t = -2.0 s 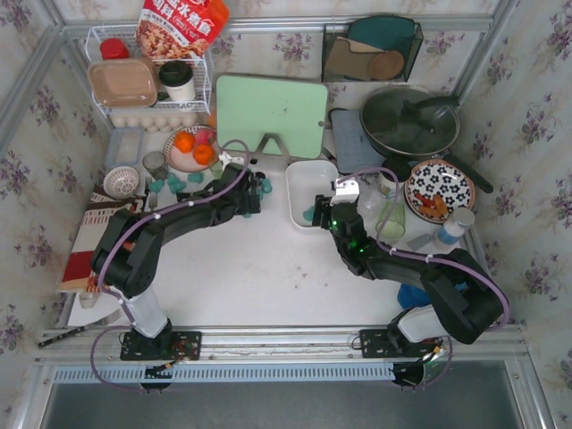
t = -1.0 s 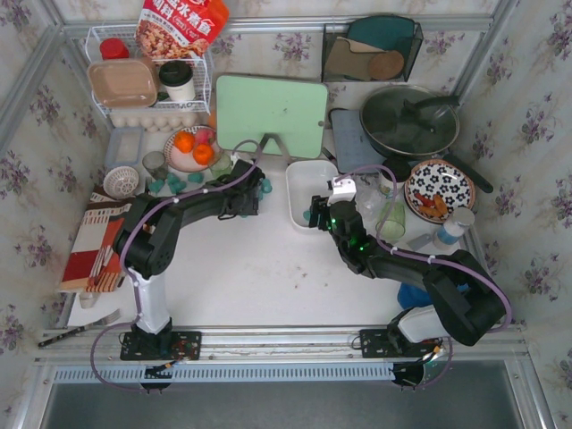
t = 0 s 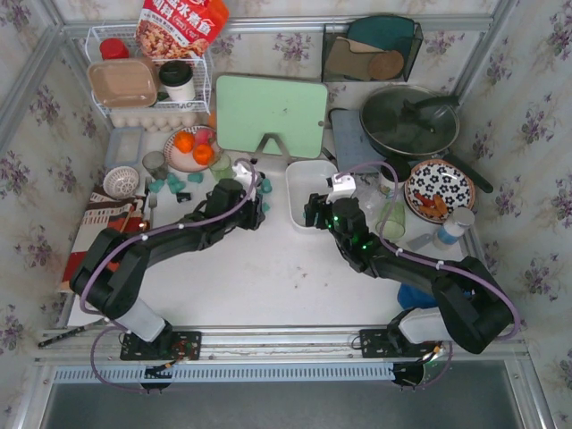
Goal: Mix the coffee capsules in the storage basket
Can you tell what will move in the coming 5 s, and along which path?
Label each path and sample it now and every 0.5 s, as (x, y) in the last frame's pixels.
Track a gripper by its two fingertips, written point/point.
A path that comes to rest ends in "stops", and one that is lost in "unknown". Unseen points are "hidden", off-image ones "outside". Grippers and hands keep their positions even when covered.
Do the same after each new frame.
teal coffee capsule: (264, 207) (280, 217) (284, 217) (284, 215) (285, 213) (289, 213) (304, 213) hidden hidden hidden hidden
black coffee capsule: hidden hidden (225, 205) (225, 205) (225, 205) (225, 205) hidden hidden hidden hidden (265, 239)
robot's left gripper: (255, 213)/(264, 216) (274, 217)/(280, 225) (280, 216)/(286, 225) (281, 213)/(286, 222) (280, 212)/(287, 222) (274, 204)/(290, 227) (231, 192)/(259, 202) (211, 206)/(237, 208) (216, 205)/(231, 207) (225, 217)/(237, 221) (262, 228)/(269, 242)
robot's right gripper: (305, 205)/(326, 201) (289, 213)/(307, 206) (279, 218)/(294, 209) (282, 215)/(294, 208) (281, 216)/(287, 212) (292, 209)/(298, 207) (313, 201)/(331, 201) (309, 205)/(329, 203) (306, 205)/(327, 203) (300, 207)/(320, 204) (274, 225)/(285, 217)

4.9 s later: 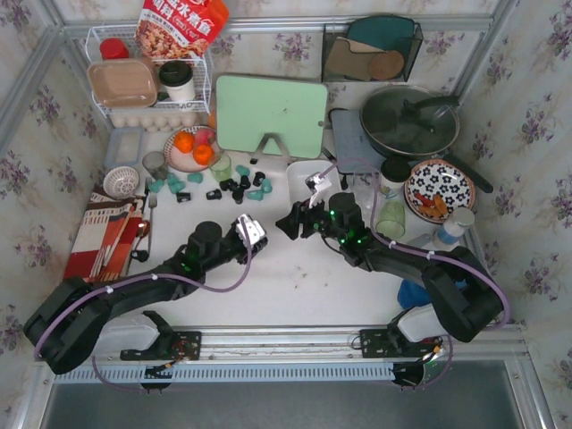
black coffee capsule: (264, 240) (271, 234) (276, 226) (293, 218) (314, 200) (313, 193) stops
black coffee capsule: (238, 196) (238, 196) (238, 196) (238, 196) hidden hidden hidden (248, 208) (264, 214) (279, 217) (276, 219)
robot's left gripper: (259, 229)/(267, 242) (266, 222)/(273, 235) (269, 221)/(276, 235) (253, 204)/(275, 229) (218, 196)/(247, 201) (222, 195)/(244, 196) (233, 195)/(243, 196) (235, 207)/(245, 208) (268, 214)/(274, 223) (277, 210)/(282, 221) (275, 211)/(280, 223)
robot's right gripper: (276, 223)/(289, 215) (267, 232)/(276, 223) (266, 231)/(270, 226) (293, 214)/(296, 213) (310, 204)/(319, 202) (306, 205)/(326, 202) (304, 206)/(324, 203) (298, 208)/(318, 203) (284, 212)/(305, 203) (270, 222)/(288, 210) (267, 224)/(281, 213)

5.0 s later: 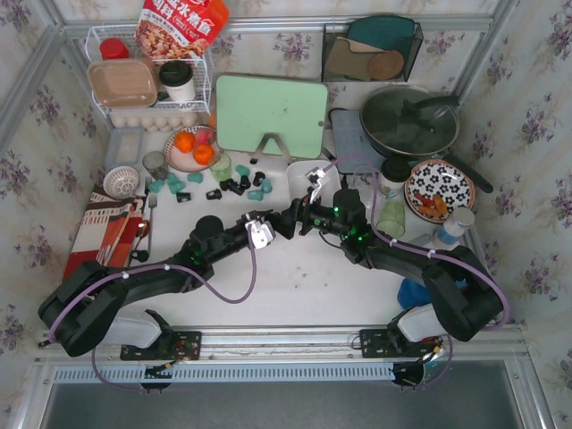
black coffee capsule: (276, 219) (276, 219) hidden hidden (326, 188) (326, 188) (326, 188) (326, 188) hidden hidden (326, 188)
robot's left gripper: (275, 211)/(280, 223) (278, 211)/(283, 223) (266, 197)/(284, 226) (220, 188)/(249, 199) (234, 193)/(259, 196) (246, 193)/(264, 195) (253, 199)/(264, 200) (264, 217)/(274, 225) (280, 217)/(286, 229) stops
robot's right gripper: (267, 224)/(281, 213) (270, 220)/(276, 215) (293, 210)/(303, 207) (314, 205)/(332, 205) (313, 207)/(335, 207) (310, 207)/(331, 206) (309, 208)/(331, 206) (303, 211)/(322, 208) (284, 217)/(301, 211) (275, 223)/(288, 215) (274, 224)/(283, 217)

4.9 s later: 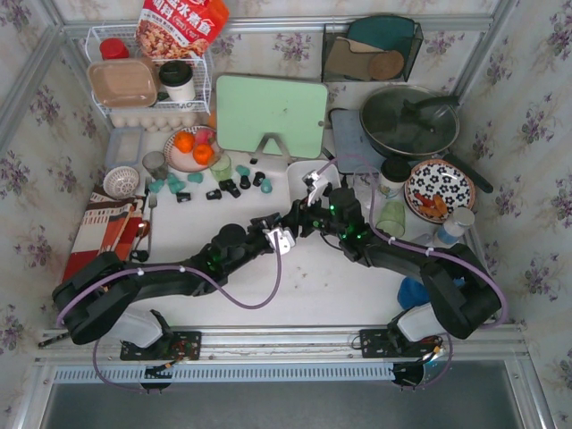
teal coffee capsule: (266, 186) (266, 186) (266, 186) (266, 186) hidden hidden hidden (278, 204) (286, 202) (291, 204) hidden
robot's left gripper: (281, 214)/(287, 227) (280, 215)/(287, 228) (249, 188)/(274, 209) (235, 184)/(261, 191) (258, 185)/(275, 190) (262, 185)/(273, 188) (262, 189)/(269, 191) (277, 200)/(281, 206) (285, 199)/(289, 207) (291, 205)/(295, 213) (279, 187)/(296, 215)
robot's right gripper: (274, 224)/(284, 217) (276, 222)/(278, 220) (308, 209)/(313, 208) (311, 207)/(332, 205) (309, 205)/(331, 203) (306, 206)/(327, 204) (304, 208)/(324, 205) (289, 207)/(310, 203) (281, 207)/(299, 204) (287, 207)/(299, 205) (301, 203)/(311, 202)

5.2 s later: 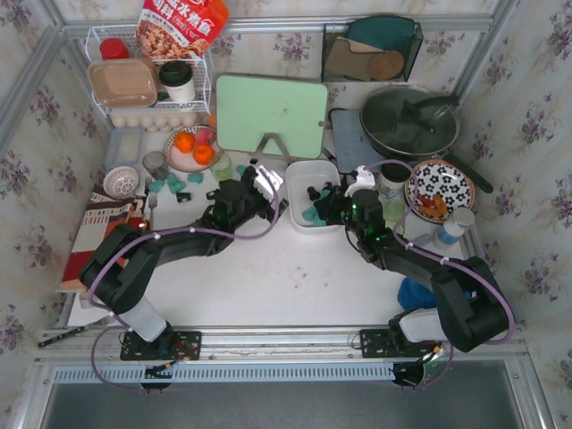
black coffee capsule: hidden hidden hidden hidden hidden (276, 202) (289, 195) (278, 217) (276, 222) stops
robot's left gripper: (265, 178)/(287, 200) (249, 176)/(268, 184) (255, 178)/(265, 183) (256, 177)/(267, 181) (258, 188)/(263, 190) (273, 211)/(277, 215) (288, 196)/(292, 200) (277, 226)/(282, 227) stops
robot's right gripper: (315, 202)/(327, 203) (315, 207)/(332, 207) (311, 209)/(327, 209) (309, 208)/(325, 207) (308, 208)/(324, 207) (301, 210)/(316, 205) (286, 227)/(304, 212) (282, 240)/(303, 216) (271, 244)/(288, 216) (271, 235)/(278, 222) (270, 238)/(280, 219)

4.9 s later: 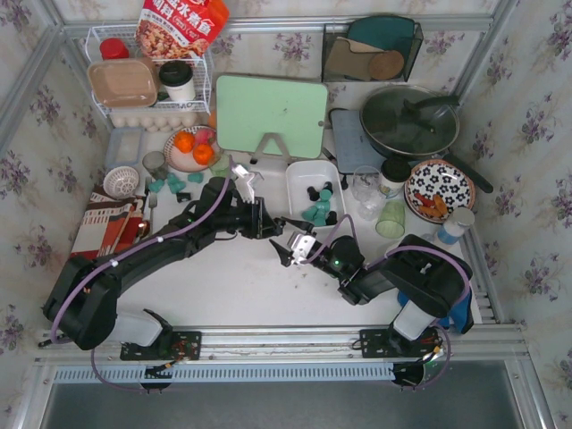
black coffee capsule: (279, 223) (280, 231) (290, 211) hidden hidden hidden hidden hidden hidden (313, 211) (313, 211)
black coffee capsule: hidden hidden (245, 182) hidden (245, 182) (245, 182) (245, 185) (250, 203) (275, 217) (290, 226) (294, 227)
robot's left gripper: (278, 229)/(282, 231) (275, 229)/(286, 232) (233, 207)/(258, 212) (228, 191)/(250, 195) (227, 190)/(243, 192) (227, 195)/(242, 192) (228, 191)/(238, 188) (247, 197)/(257, 196) (280, 212)/(284, 216) (292, 220)/(295, 227) (299, 224)/(302, 230)
robot's right gripper: (269, 240)/(280, 218) (271, 238)/(279, 223) (283, 214)/(294, 202) (297, 210)/(318, 198) (294, 215)/(316, 202) (291, 217)/(311, 204) (290, 219)/(309, 205) (286, 228)/(304, 209) (283, 242)/(298, 214) (284, 241)/(298, 214) (285, 236)/(294, 219)

